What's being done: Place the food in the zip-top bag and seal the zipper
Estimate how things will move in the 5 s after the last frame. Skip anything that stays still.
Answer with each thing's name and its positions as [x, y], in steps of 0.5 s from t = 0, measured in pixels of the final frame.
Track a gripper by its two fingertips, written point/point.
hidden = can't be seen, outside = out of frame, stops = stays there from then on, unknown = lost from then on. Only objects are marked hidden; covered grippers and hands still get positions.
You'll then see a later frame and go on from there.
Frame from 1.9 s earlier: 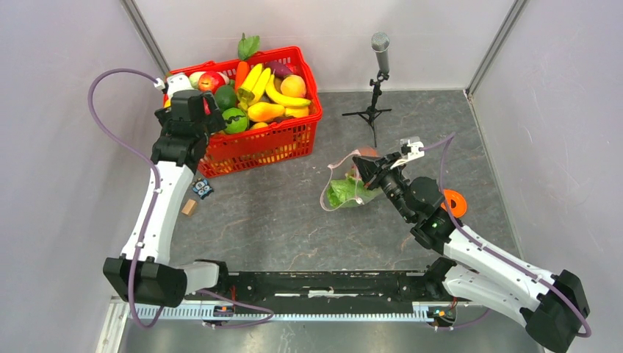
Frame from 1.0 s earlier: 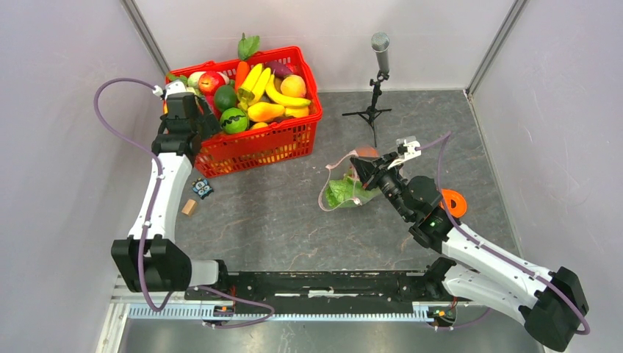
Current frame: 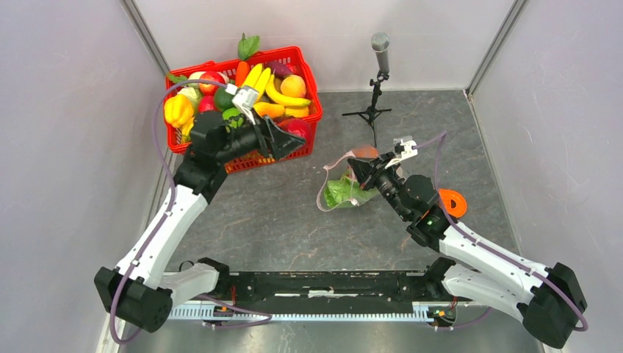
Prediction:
clear zip-top bag: [349, 180] [348, 180] [347, 176] [362, 182] [366, 188] [364, 188] [364, 187] [361, 186] [358, 180] stops
red apple: [295, 132] [332, 177] [338, 165] [345, 161] [352, 162] [350, 169] [350, 171] [348, 174] [354, 169] stops
green lettuce: [349, 192] [348, 191] [346, 188] [362, 193] [366, 199] [364, 202] [365, 203] [362, 203] [357, 194] stops
robot's left gripper: [291, 132]/[304, 139] [331, 178]/[342, 188] [327, 165]/[344, 172] [345, 160]/[360, 168] [354, 162]/[367, 172] [351, 168]/[362, 180] [350, 169]/[364, 183] [349, 174]/[358, 184] [358, 167]/[370, 177] [350, 163]/[368, 177] [355, 173]/[364, 183]

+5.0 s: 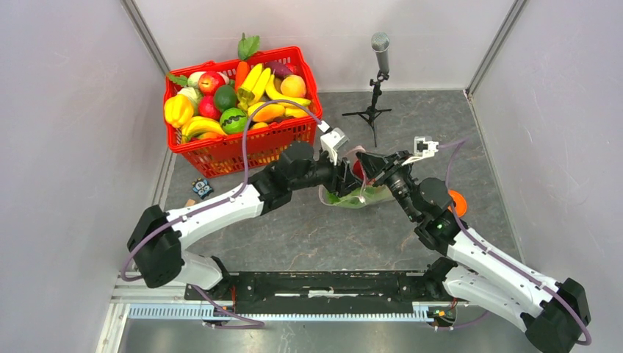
robot's left gripper: [355, 174]/[364, 183] [358, 163]/[372, 172] [346, 156]/[364, 171] [298, 131]/[325, 146] [230, 118]/[260, 116] [189, 106]/[218, 97] [162, 110]/[190, 99] [166, 106]/[191, 100] stops
robot's right gripper: [358, 152]/[358, 152] [362, 147]/[362, 147] [364, 148]/[364, 148] [367, 144]/[367, 144] [365, 146]/[365, 146] [362, 148]/[362, 148] stops

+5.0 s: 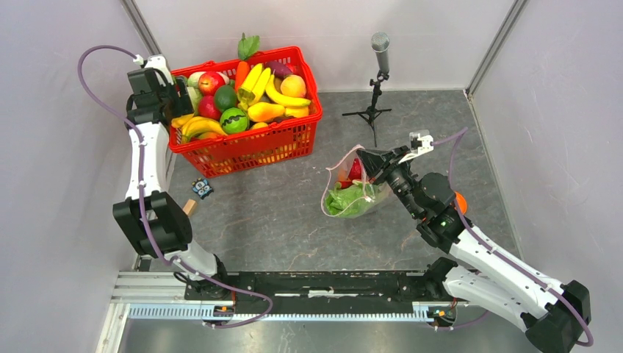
clear zip-top bag: [354, 184] [354, 184] [353, 184] [352, 184] [351, 181] [352, 178] [355, 179] [357, 180] [357, 182] [356, 183] [346, 175]
yellow bell pepper: [180, 111] [203, 107] [267, 126] [325, 176] [339, 180] [348, 173] [357, 175] [362, 178] [363, 180] [362, 182] [354, 183]
green lettuce: [351, 199] [351, 199] [350, 199] [349, 200] [349, 197] [349, 193] [352, 193] [354, 194] [354, 196] [353, 197] [335, 187]
orange fruit: [345, 177] [345, 177] [345, 177] hidden hidden hidden hidden hidden hidden hidden [345, 158]
robot's left gripper: [168, 108]/[190, 104] [171, 90]/[193, 85] [282, 125]/[292, 130] [324, 166]/[331, 176] [335, 170]/[348, 178] [338, 163]/[357, 169] [343, 159]/[366, 172] [324, 149]/[347, 168] [330, 158]/[346, 174] [344, 163]/[345, 164] [342, 148]/[342, 148]

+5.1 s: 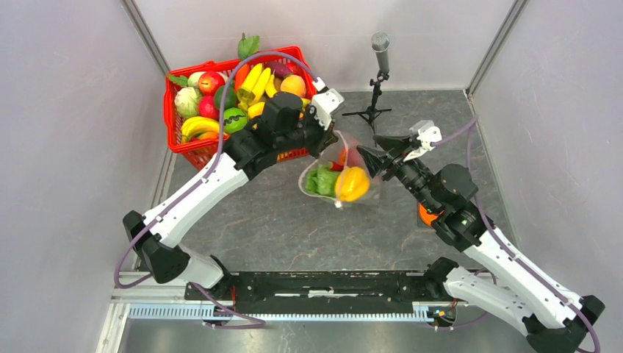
clear zip-top bag: [342, 172] [326, 161] [326, 156] [322, 160] [322, 161] [322, 161] [321, 163] [323, 163] [330, 175] [335, 187] [335, 191]
red apple: [340, 164] [322, 154] [316, 151] [307, 163] [308, 164] [307, 164] [307, 167] [309, 168] [321, 176] [330, 198] [328, 218]
yellow bell pepper: [351, 183] [339, 172] [344, 158] [342, 159] [341, 160] [342, 161] [342, 164] [344, 163] [347, 170] [346, 178] [342, 181]
green lettuce: [328, 182] [318, 174] [328, 173] [329, 176] [328, 176] [328, 176] [328, 178] [330, 179] [335, 190] [337, 202] [334, 205]
orange fruit: [345, 158] [320, 154] [299, 158] [291, 167] [291, 166] [292, 166] [291, 168] [294, 169] [314, 190] [326, 210] [321, 213]
robot's left gripper: [338, 138]/[338, 138] [326, 126]/[326, 126] [323, 125]/[323, 125] [319, 133]/[319, 133] [317, 132]/[317, 132] [318, 133]/[318, 133] [320, 135]/[320, 135] [321, 136]/[321, 136] [315, 135]/[322, 136] [285, 127]/[309, 141] [322, 136]/[330, 163]
robot's right gripper: [358, 145]/[373, 136] [357, 179]/[368, 164] [351, 198]/[360, 182] [356, 184]/[370, 167] [352, 184]/[363, 165] [353, 183]/[360, 171] [356, 180]/[361, 172] [360, 175]/[360, 175] [360, 173]/[360, 173] [348, 174]/[348, 174] [345, 172]/[345, 172]

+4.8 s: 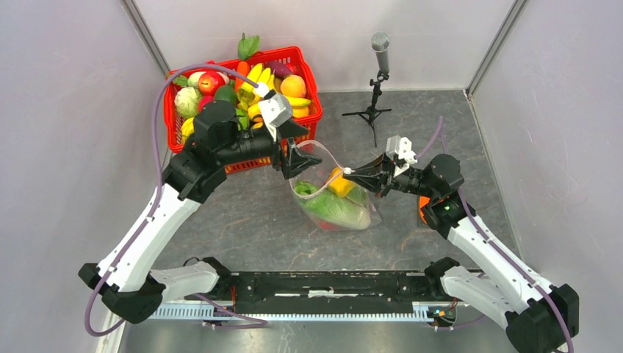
robot's left gripper: [310, 132]/[322, 158] [333, 138]/[338, 165] [344, 156]/[342, 182] [353, 170]/[352, 188] [351, 168]/[352, 181] [352, 168]/[353, 178] [352, 173]/[352, 174] [347, 172]/[347, 172] [344, 172]/[344, 172] [350, 176]/[350, 176] [344, 173]/[344, 173]

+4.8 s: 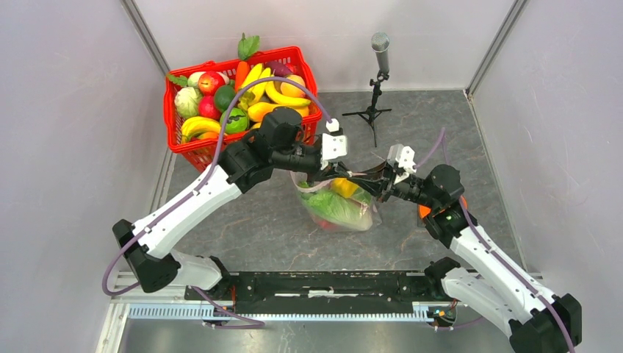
clear zip-top bag: [337, 196] [335, 197] [335, 196] [333, 197] [332, 196] [333, 196] [335, 196] [339, 193] [344, 189] [347, 183] [362, 155]
red apple: [329, 219] [333, 219] [332, 218] [329, 218] [326, 217] [327, 216] [328, 216] [332, 213] [336, 209] [337, 203] [352, 175]
yellow bell pepper: [345, 183] [344, 181] [344, 180] [341, 178] [343, 178] [343, 178] [345, 178] [351, 175] [356, 171] [362, 168] [377, 149]
green lettuce: [337, 208] [337, 205] [337, 203] [334, 202] [333, 202] [334, 203] [336, 201] [341, 196] [346, 192] [348, 187] [361, 162]
orange fruit: [322, 215] [322, 217] [322, 217] [318, 218] [315, 216] [316, 216] [317, 214] [320, 211] [324, 208] [327, 200] hidden
robot's left gripper: [349, 173]/[349, 174] [334, 172]/[334, 173] [328, 172]/[328, 172] [325, 176]/[325, 176] [332, 175]/[332, 175] [333, 177]/[333, 177] [331, 175]/[331, 175] [319, 172]/[319, 172] [305, 166]/[305, 166] [301, 156]/[304, 161] [271, 127]/[296, 147]
robot's right gripper: [349, 175]/[349, 175] [356, 170]/[356, 170] [364, 167]/[364, 167] [356, 171]/[366, 158] [346, 178]/[350, 156] [344, 178]/[344, 174] [348, 172]/[348, 172] [356, 164]/[356, 164] [362, 157]/[362, 157] [363, 157]/[363, 157] [374, 132]/[374, 132]

